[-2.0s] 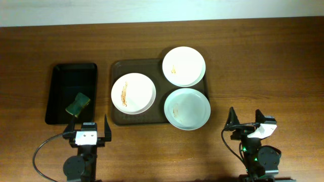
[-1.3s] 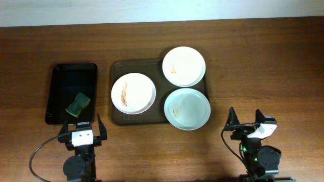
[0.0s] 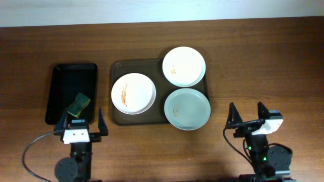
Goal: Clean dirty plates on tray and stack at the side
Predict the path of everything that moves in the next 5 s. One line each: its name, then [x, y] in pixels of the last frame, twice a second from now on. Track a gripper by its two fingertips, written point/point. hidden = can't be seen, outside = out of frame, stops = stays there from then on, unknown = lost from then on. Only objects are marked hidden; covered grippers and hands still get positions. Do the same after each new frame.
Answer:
green and yellow sponge: [78, 105] [78, 105] [78, 105] [78, 105] [78, 105] [78, 105] [78, 105] [78, 105] [77, 101] [76, 91] [77, 92]
robot's left gripper: [68, 110]/[99, 108] [63, 70]/[95, 71] [58, 65]/[85, 61] [54, 73]/[81, 66] [49, 78]/[71, 71] [59, 82]/[73, 77] [71, 89]/[75, 87] [70, 100]/[81, 101] [78, 99]/[78, 99] [69, 84]/[79, 81] [80, 90]/[80, 90]
robot's right gripper: [232, 103]/[258, 102] [220, 74]/[244, 71] [191, 57]/[214, 53] [158, 56]/[180, 53] [147, 82]/[159, 81] [155, 88]/[158, 88] [154, 92]/[154, 92] stops

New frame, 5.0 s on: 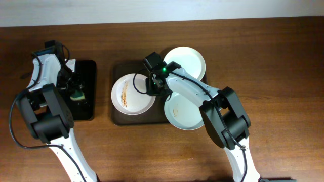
pale pink plate: [133, 94] [133, 94] [133, 95] [134, 94] [134, 90] [134, 91] [134, 93] [134, 93] [136, 94] [139, 95] [143, 97]
green and yellow sponge: [77, 92] [65, 78] [72, 76] [121, 90] [125, 83] [124, 87] [127, 95] [132, 91] [125, 82] [111, 75] [96, 68]
robot's left gripper: [80, 90]/[80, 90] [67, 75]/[67, 75] [73, 74]/[73, 74] [127, 89]/[127, 89] [127, 87]/[127, 87] [134, 97]/[134, 97] [133, 77]/[133, 77] [121, 81]/[121, 81] [119, 89]/[119, 89] [114, 57]/[114, 57] [94, 63]/[94, 63]
robot's right gripper: [153, 92]/[155, 92] [153, 92]/[155, 92] [153, 91]/[153, 91] [154, 91]/[154, 91] [154, 90]/[155, 90] [154, 90]/[155, 90] [154, 90]/[154, 90] [154, 90]/[154, 90] [154, 91]/[154, 91] [155, 92]/[155, 92] [158, 100]/[158, 100]

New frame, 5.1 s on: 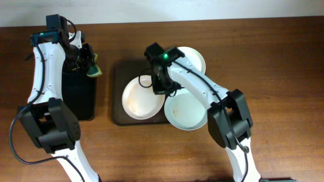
pale pink plate: [144, 98] [154, 75] [159, 76] [223, 67] [244, 81] [245, 85] stops
light blue plate: [187, 109] [187, 109] [187, 109] [187, 109] [187, 109] [185, 109] [166, 103] [142, 96] [142, 92] [142, 92] [144, 89]
green and yellow sponge: [93, 66] [93, 66] [93, 66] [93, 66] [93, 66] [93, 66] [93, 67] [95, 67] [111, 70] [138, 83] [136, 83]
robot's left gripper: [94, 64]/[94, 64] [94, 64]/[94, 64] [93, 64]/[93, 64] [93, 64]/[93, 64] [93, 64]/[93, 64] [93, 64]/[93, 64] [93, 65]/[93, 65] [94, 66]/[94, 66] [112, 66]/[112, 66] [139, 84]/[139, 84] [139, 84]/[139, 84]
robot's right gripper: [163, 93]/[164, 93] [179, 70]/[179, 70] [163, 65]/[163, 65] [252, 60]/[252, 60] [262, 88]/[274, 95] [203, 102]/[214, 104] [187, 112]/[187, 112] [159, 98]/[169, 100] [163, 97]/[164, 97] stops

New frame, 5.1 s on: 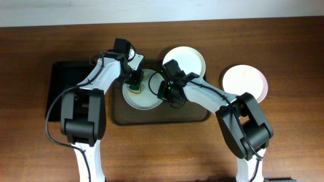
light blue plate: [144, 89] [143, 91] [143, 92] [143, 94] [150, 90] [178, 68] [213, 78] [245, 83] stops
cream white plate: [184, 67] [184, 67] [184, 67] [184, 67] [184, 67] [184, 67] [184, 67] [184, 67] [179, 73] [163, 88] [158, 91]
green and yellow sponge: [136, 83] [137, 86] [138, 89] [135, 86] [118, 63] [113, 60] stops
robot's left gripper: [139, 82]/[139, 82] [140, 94]/[140, 94] [131, 89]/[131, 89] [142, 90]/[142, 90] [118, 59]/[118, 59] [115, 57]/[115, 57] stops
robot's right gripper: [164, 97]/[164, 97] [164, 97]/[164, 97] [161, 98]/[162, 98] [163, 98]/[163, 98] [172, 100]/[172, 100] [188, 71]/[188, 71] [255, 78]/[255, 78] [244, 72]/[261, 85] [195, 84]/[198, 86] [170, 79]/[182, 78] [175, 85]/[182, 84]

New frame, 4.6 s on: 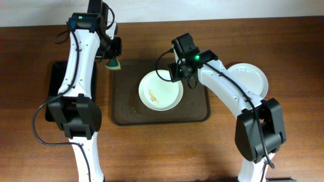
cream white plate: [161, 90] [157, 92] [150, 89] [146, 85] [146, 85] [146, 87] [165, 84] [207, 72] [239, 73] [246, 83] [246, 83]
green and yellow sponge: [113, 60] [113, 60] [126, 76] [135, 87] [133, 84] [121, 74] [106, 58] [102, 58] [100, 58] [90, 76] [84, 88]
robot's left gripper: [115, 56]/[115, 56] [115, 56]/[115, 56] [132, 67]/[132, 67] [149, 85]/[149, 85] [143, 83]/[143, 83] [128, 88]/[128, 88] [102, 56]/[102, 56] [102, 56]/[102, 56] [102, 56]/[102, 56] [83, 69]/[83, 69] [74, 77]/[97, 72]
robot's right gripper: [172, 74]/[185, 71] [176, 87]/[180, 86] [166, 90]/[166, 90] [166, 89]/[166, 89] [166, 89]/[166, 89] [164, 91]/[164, 91] [189, 81]/[189, 81] [192, 67]/[192, 67] [281, 84]/[281, 84] [255, 72]/[264, 78] [255, 73]/[270, 81]

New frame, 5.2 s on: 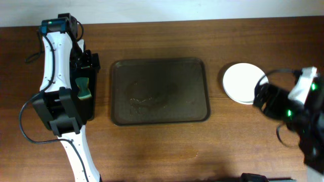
robot's left gripper: [75, 77]/[98, 72] [75, 76]/[98, 71] [75, 76]/[98, 71] [75, 76]/[98, 71] [60, 38]/[93, 38] [78, 115]/[107, 116] stops
robot's right gripper: [256, 87]/[283, 97] [249, 101]/[281, 101] [229, 108]/[255, 104] [226, 110]/[252, 108] stops

